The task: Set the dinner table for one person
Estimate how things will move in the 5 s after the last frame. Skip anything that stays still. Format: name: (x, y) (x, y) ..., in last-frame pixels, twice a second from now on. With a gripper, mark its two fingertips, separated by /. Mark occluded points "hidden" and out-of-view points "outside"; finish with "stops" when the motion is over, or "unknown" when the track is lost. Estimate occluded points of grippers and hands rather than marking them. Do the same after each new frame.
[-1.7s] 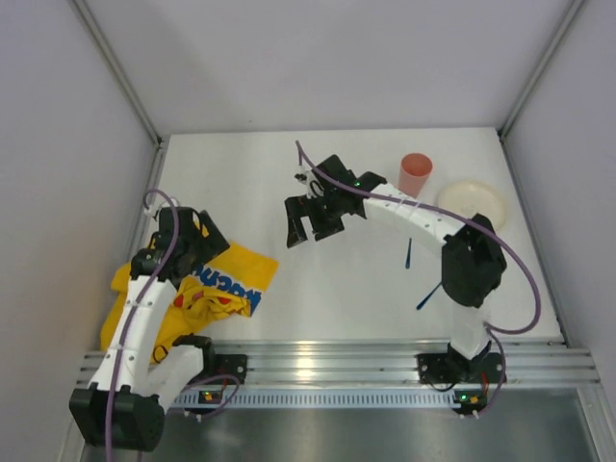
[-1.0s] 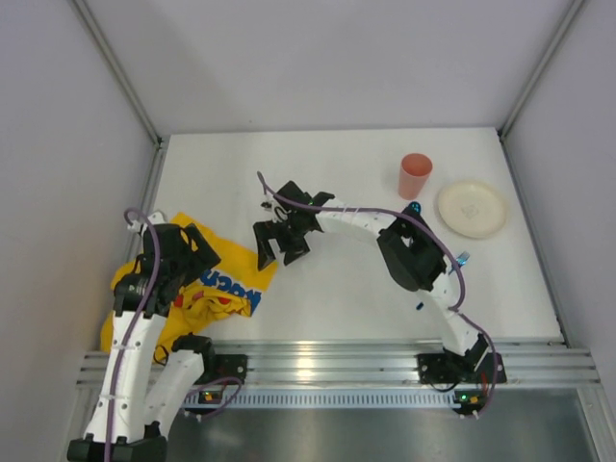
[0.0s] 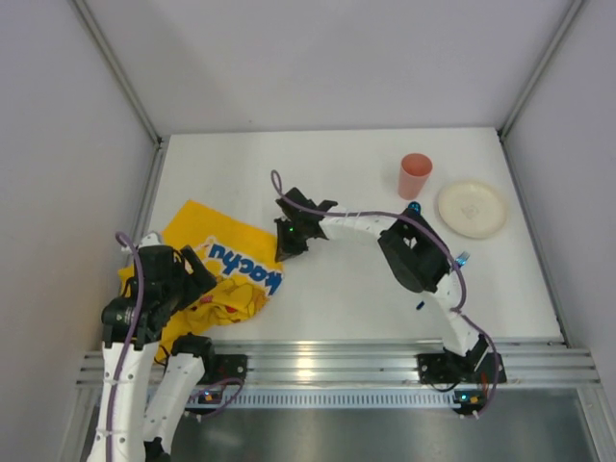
yellow Pikachu placemat: (200, 274) (266, 256) (304, 249) (310, 246) (312, 242) stops
robot's left gripper: (186, 296)/(213, 277) (200, 306)/(224, 286) (212, 279)/(234, 263) (225, 246)/(245, 234) (239, 204)/(258, 192) (247, 192)/(268, 177) (224, 242)/(245, 227) (231, 281)/(248, 267) (241, 276)/(255, 264) (249, 258)/(257, 252) (251, 257)/(251, 257)
robot's right gripper: (279, 258)/(280, 258) (380, 253)/(380, 254) (382, 276)/(383, 276) (378, 265)/(414, 268) (382, 262)/(418, 262) (375, 264)/(410, 263) (373, 268)/(407, 268) (375, 274)/(409, 273) (377, 277)/(411, 276) (378, 280)/(412, 277) (369, 284)/(402, 281)

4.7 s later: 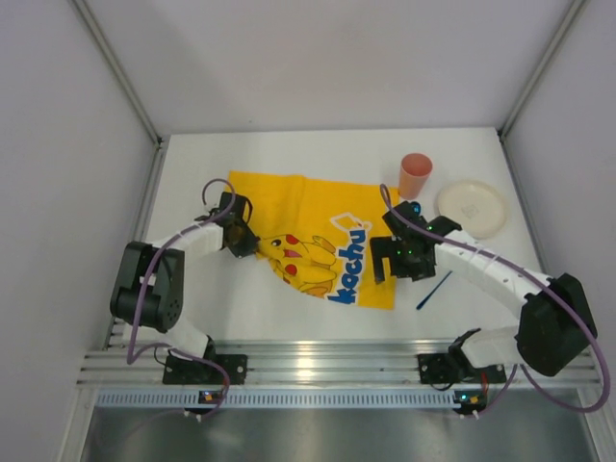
yellow Pikachu placemat: (312, 237) (313, 241) (303, 247) (299, 250) stops
pink cup: (415, 176) (415, 176) (415, 176) (415, 176) (415, 176) (415, 176) (414, 175) (411, 161) (377, 176) (362, 194) (366, 194)
robot's left gripper: (256, 251)/(256, 251) (239, 256)/(239, 256) (212, 269)/(212, 269) (193, 272)/(222, 260) (217, 251)/(240, 240) (224, 243)/(246, 234) (224, 244)/(245, 235) (226, 243)/(247, 234) (226, 244)/(248, 235) (217, 248)/(243, 236) (218, 249)/(243, 238)
robot's right gripper: (378, 281)/(412, 278) (363, 283)/(395, 281) (368, 274)/(400, 276) (374, 243)/(408, 243) (403, 178)/(438, 185) (415, 158)/(447, 167) (432, 172)/(432, 172) (430, 160)/(430, 160) (381, 181)/(381, 181) (379, 186)/(380, 186) (362, 171)/(394, 173)

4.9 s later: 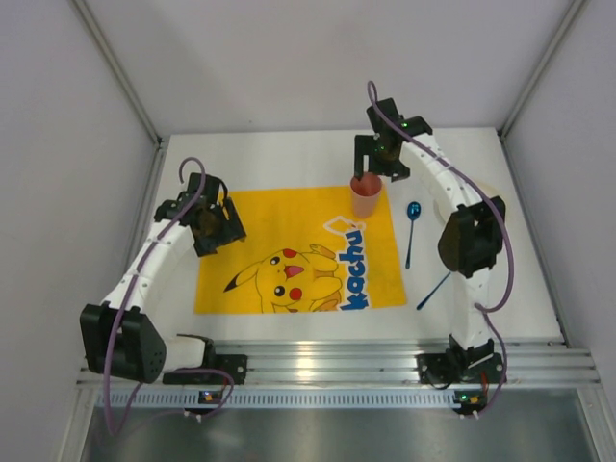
cream plate: (472, 209) (472, 209) (472, 209) (471, 210) (488, 164) (365, 180) (303, 219) (294, 235) stops
robot's left gripper: (217, 251)/(242, 239) (226, 241)/(250, 231) (226, 245)/(250, 236) (218, 249)/(243, 240) (219, 245)/(244, 236) (187, 240)/(214, 225) (163, 275)/(189, 252) (158, 278)/(183, 255) (157, 277)/(182, 255) (173, 252)/(197, 235) (326, 184)/(355, 186)
robot's right gripper: (360, 179)/(391, 180) (428, 166)/(461, 175) (432, 191)/(457, 198) (439, 203)/(439, 203) (455, 163)/(455, 163) (303, 193)/(304, 192) (270, 251)/(271, 250) (263, 259)/(264, 258) (262, 263)/(277, 251) (283, 205)/(319, 187) (403, 215)/(447, 214)

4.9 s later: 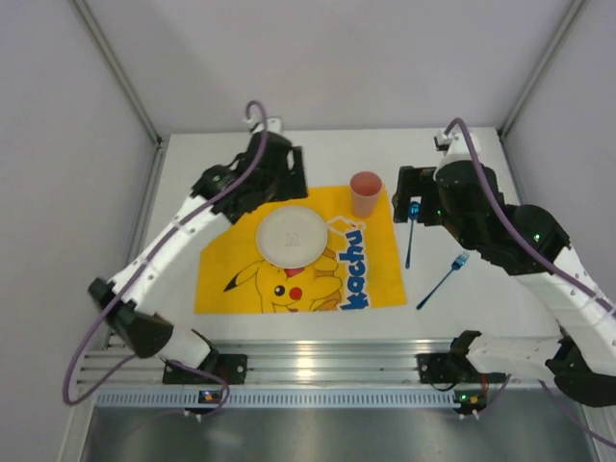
blue spoon: (411, 233) (411, 233) (411, 233) (411, 233) (411, 233) (411, 233) (411, 233) (413, 234) (405, 208) (361, 253) (346, 250)
robot's left gripper: (273, 189)/(304, 186) (376, 214)/(401, 220) (390, 236)/(412, 242) (404, 231)/(426, 237) (393, 219)/(418, 226) (314, 233)/(342, 237) (279, 234)/(309, 236) (279, 233)/(309, 236) (290, 230)/(321, 233) (255, 220)/(288, 217) (228, 230)/(261, 223)
robot's right gripper: (395, 197)/(439, 194) (435, 230)/(478, 240) (424, 241)/(466, 250) (419, 250)/(462, 251) (452, 166)/(496, 179) (408, 207)/(432, 215) (409, 224)/(417, 226) (414, 223)/(415, 223) (414, 184)/(415, 184) (358, 244)/(358, 244) (344, 233)/(344, 233)

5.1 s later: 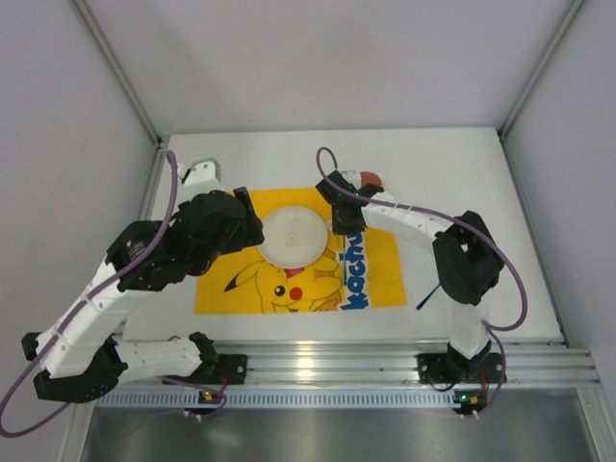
blue fork: (444, 280) (444, 280) (444, 280) (444, 280) (444, 280) (442, 278) (443, 209) (440, 205) (438, 208) (432, 205) (431, 207)
robot's left gripper: (227, 230)/(259, 223) (236, 227)/(269, 222) (281, 213)/(314, 213) (300, 211)/(331, 213) (280, 205)/(311, 205) (282, 206)/(312, 206) (356, 213)/(381, 219) (401, 206)/(422, 207) (428, 220)/(439, 221) (425, 226)/(437, 227) (421, 205)/(433, 205)
robot's right gripper: (344, 231)/(345, 231) (337, 228)/(356, 227) (421, 223)/(448, 234) (444, 277)/(463, 290) (442, 264)/(456, 273) (451, 268)/(452, 268) (452, 181)/(452, 181) (448, 193)/(448, 193) stops

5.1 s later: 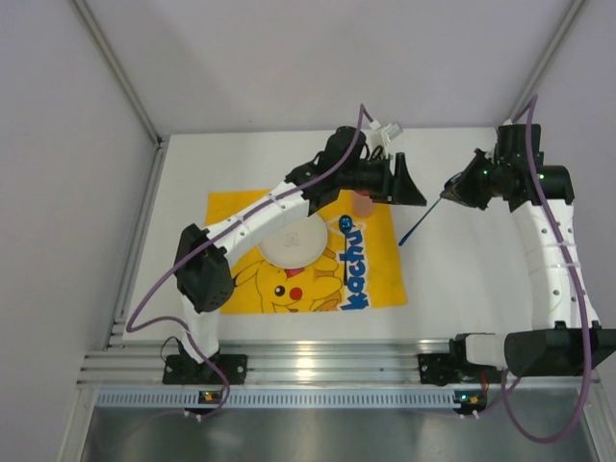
blue fork: (431, 208) (430, 207) (426, 205) (395, 202) (289, 184) (254, 215) (251, 234) (242, 248) (241, 252) (244, 256) (244, 257)
robot's left gripper: (415, 202)/(427, 202) (416, 210)/(428, 212) (427, 224)/(427, 224) (397, 219)/(397, 219) (292, 203)/(292, 203) (259, 234)/(259, 234) (259, 247)/(259, 247) (248, 261)/(248, 261) (243, 264)/(246, 261) (227, 260)/(234, 256) (218, 244)/(248, 231)
robot's right gripper: (444, 194)/(444, 195) (441, 194)/(442, 194) (439, 194)/(440, 195) (434, 172)/(453, 186) (429, 186)/(447, 199) (417, 194)/(435, 205) (412, 196)/(431, 207) (410, 198)/(428, 208) (408, 201)/(426, 211) (407, 203)/(425, 212) (399, 212)/(433, 219)

